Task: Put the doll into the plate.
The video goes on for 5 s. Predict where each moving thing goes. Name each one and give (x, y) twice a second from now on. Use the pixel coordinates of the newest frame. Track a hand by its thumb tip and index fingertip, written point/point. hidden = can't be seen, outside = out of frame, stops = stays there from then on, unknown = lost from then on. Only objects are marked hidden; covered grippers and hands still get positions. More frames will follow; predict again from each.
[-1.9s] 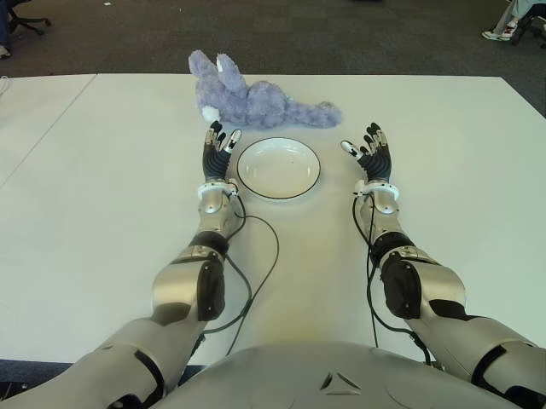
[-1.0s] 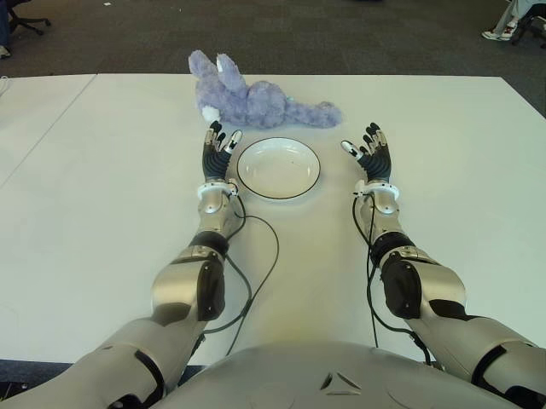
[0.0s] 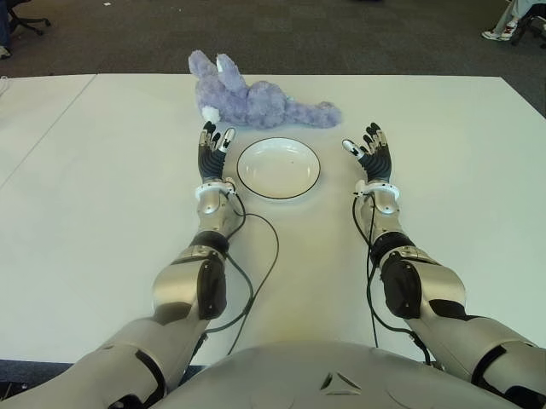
left robot hand: (232, 130)/(209, 123) (208, 130)/(182, 124) (184, 130)/(155, 126) (175, 126)/(143, 120) (187, 117)/(152, 101) (197, 108)/(164, 78) (194, 93)/(171, 51) (195, 94)/(182, 49) (218, 109)/(211, 67) (246, 125)/(245, 87) (264, 134)/(267, 100)

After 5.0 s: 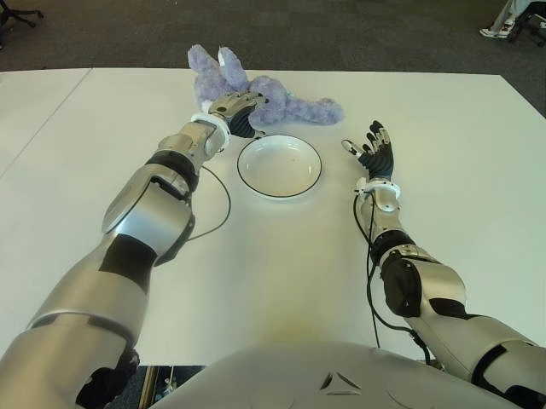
left robot hand: (264, 134)/(267, 100) (265, 141)/(268, 105) (262, 155)/(265, 119) (261, 142)/(267, 101) (259, 129)/(268, 83) (259, 112)/(270, 59) (259, 91)/(270, 32) (252, 82)/(264, 24) (247, 77)/(256, 25) (243, 81)/(247, 39) (238, 93)/(237, 59)

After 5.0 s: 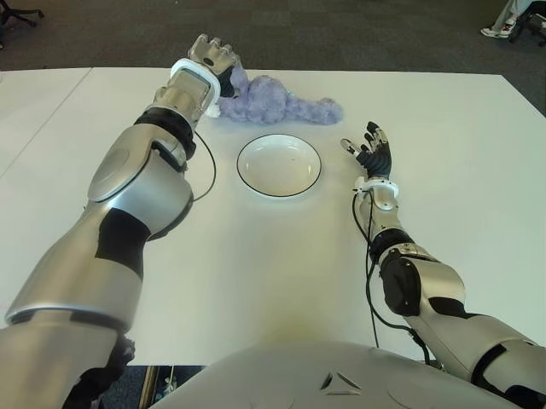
white plate with dark rim: (280, 166) (280, 166) (280, 166) (281, 166) (281, 166) (281, 166) (287, 169) (294, 173) stops
left robot hand: (238, 93)/(237, 59) (229, 113)/(227, 80) (230, 121)/(224, 90) (234, 125)/(225, 95) (234, 133)/(224, 106) (239, 156)/(240, 129) (243, 171)/(250, 140) (240, 187)/(253, 158) (233, 190)/(253, 155) (229, 141)/(257, 88) (236, 67)/(264, 16)

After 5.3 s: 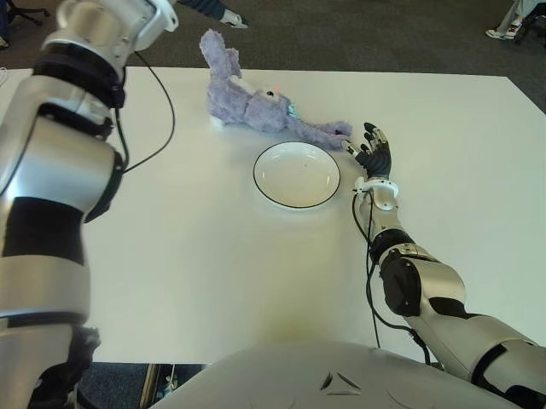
purple plush rabbit doll: (259, 102) (258, 103) (257, 103) (255, 103) (251, 104) (248, 105) (237, 106) (225, 108) (228, 107) (231, 105) (234, 104)
left robot hand: (247, 25)/(269, 0) (248, 67)/(261, 41) (249, 110)/(254, 82) (248, 135)/(248, 107) (244, 135)/(246, 109) (239, 134)/(244, 111) (228, 138)/(233, 117) (219, 142)/(223, 124) (233, 138)/(236, 122) (247, 133)/(250, 119) (261, 129)/(265, 117)

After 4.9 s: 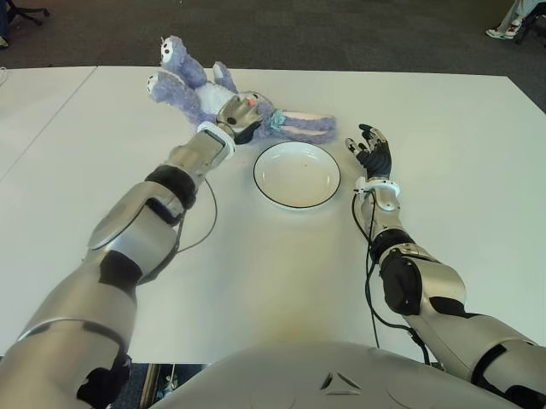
purple plush rabbit doll: (234, 104) (233, 107) (233, 107) (233, 107) (233, 107) (233, 107) (233, 108) (234, 110) (234, 113) (232, 118) (230, 127)
left robot hand: (258, 130)/(260, 118) (275, 128)/(284, 115) (255, 99)/(262, 85) (255, 40)/(258, 0) (258, 79)/(252, 43) (258, 113)/(253, 86) (262, 123)/(257, 98) (264, 127)/(258, 105) (255, 130)/(255, 109) (250, 135)/(252, 115) (251, 137)/(249, 122)

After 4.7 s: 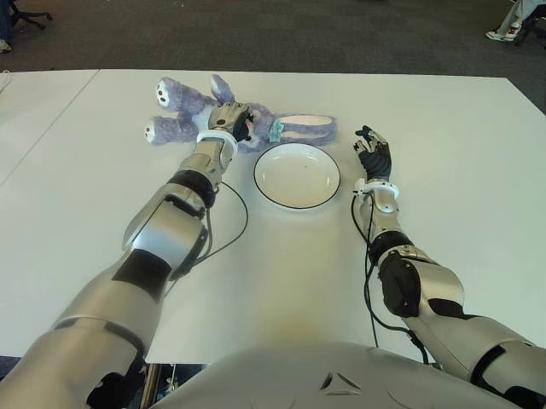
purple plush rabbit doll: (232, 121) (229, 131) (227, 138) (226, 142) (226, 142) (226, 142) (226, 142) (220, 130) (218, 125) (219, 128) (221, 131)
left robot hand: (250, 138)/(252, 118) (251, 137)/(248, 125) (242, 161)/(243, 153) (225, 203)/(232, 194) (219, 215)/(228, 207) (217, 219)/(226, 212) (231, 182)/(224, 154) (221, 146)/(209, 111) (221, 133)/(208, 94) (234, 134)/(220, 97) (238, 130)/(225, 88)

